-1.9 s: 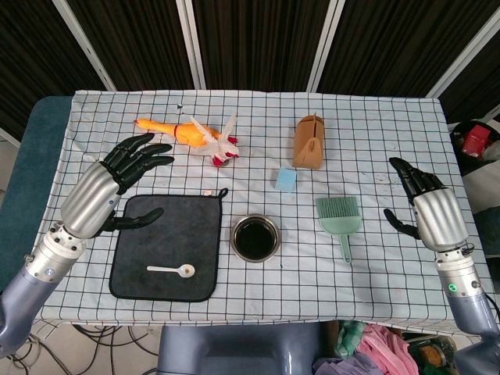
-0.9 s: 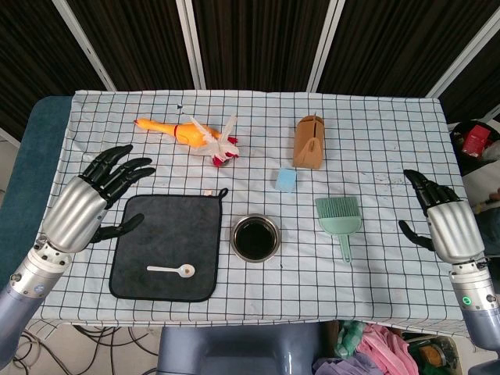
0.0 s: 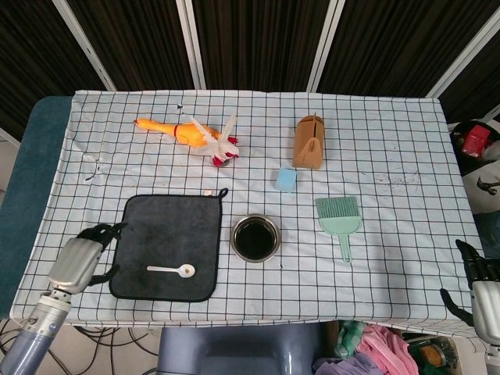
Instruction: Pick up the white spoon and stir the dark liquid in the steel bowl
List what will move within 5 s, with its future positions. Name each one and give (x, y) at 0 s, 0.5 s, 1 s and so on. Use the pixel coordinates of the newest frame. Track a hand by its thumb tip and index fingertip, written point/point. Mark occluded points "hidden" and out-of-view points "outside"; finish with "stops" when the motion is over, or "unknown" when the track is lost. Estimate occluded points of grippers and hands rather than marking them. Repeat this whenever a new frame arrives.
white spoon: (173, 270) (173, 270) (173, 270) (173, 270) (173, 270) (173, 270) (173, 270) (172, 271) (170, 270) (166, 263) (172, 232)
left robot hand: (118, 266)/(127, 225) (148, 277)/(159, 252) (156, 277)/(166, 252) (152, 276)/(161, 255) (151, 275)/(157, 257) (152, 274)/(158, 260) (152, 273)/(158, 262) (151, 271)/(156, 261) (149, 268)/(155, 257) (145, 259)/(149, 249) (150, 227)/(155, 216)
right robot hand: (441, 290)/(457, 240) (447, 288)/(464, 239) (454, 287)/(473, 238) (456, 285)/(476, 237) stops

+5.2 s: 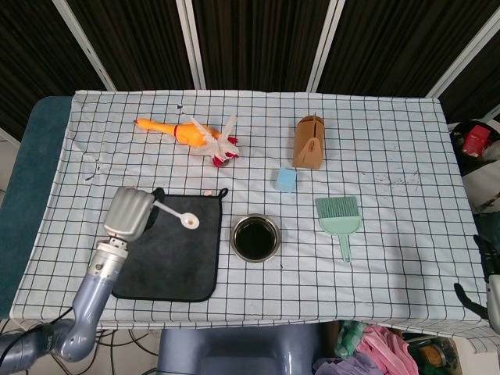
white spoon: (177, 215) (230, 186) hidden hidden hidden hidden hidden hidden hidden hidden hidden
left robot hand: (155, 208)/(160, 197) (220, 174)/(228, 165) (263, 189)/(270, 182) (274, 209)/(282, 204) (272, 220)/(280, 215) (272, 224)/(280, 219) (277, 229)/(285, 225) (282, 239)/(290, 235) (277, 244)/(286, 241) (266, 239)/(274, 236) (264, 229)/(272, 225)
right robot hand: (455, 284)/(474, 235) (458, 284)/(477, 236) (456, 284)/(474, 236) (457, 283)/(476, 236) (459, 283)/(479, 236) (459, 283)/(479, 236) (462, 283)/(484, 237) (464, 283)/(488, 237) stops

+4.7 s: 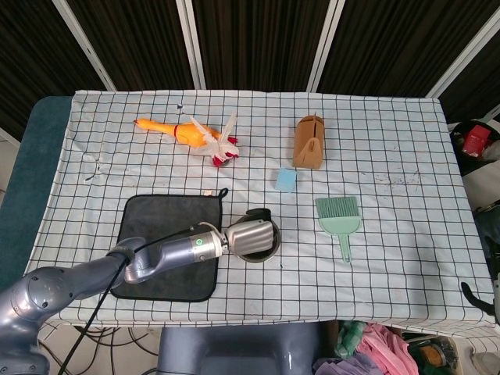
left robot hand: (261, 235)/(269, 230) (266, 225)/(274, 221) (273, 235)/(282, 232) (277, 245)/(285, 241) (262, 238)/(270, 234) (263, 229)/(271, 225) (278, 235)/(287, 232) (277, 249)/(285, 247) (264, 249)/(273, 247) (255, 245)/(263, 241) (257, 238)/(266, 234)
right robot hand: (462, 283)/(487, 237) (466, 283)/(490, 237) (467, 282)/(492, 237) (468, 282)/(493, 237) (468, 282)/(493, 237) (468, 282)/(495, 237) stops

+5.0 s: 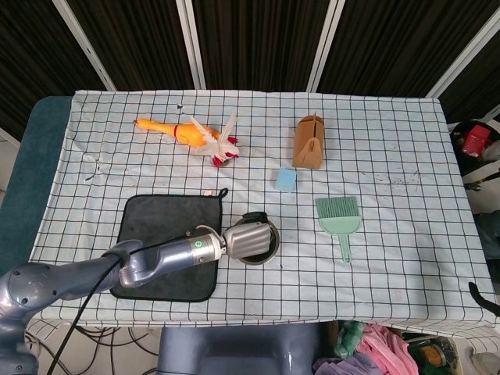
left robot hand: (257, 238)/(266, 234) (265, 230)/(273, 226) (276, 242)/(285, 240) (284, 255)/(293, 253) (266, 254)/(275, 252) (259, 245)/(267, 242) (266, 241)/(275, 237) (272, 236)/(281, 232) (271, 234)/(284, 225) (269, 214)/(281, 197) (153, 206)/(168, 166)

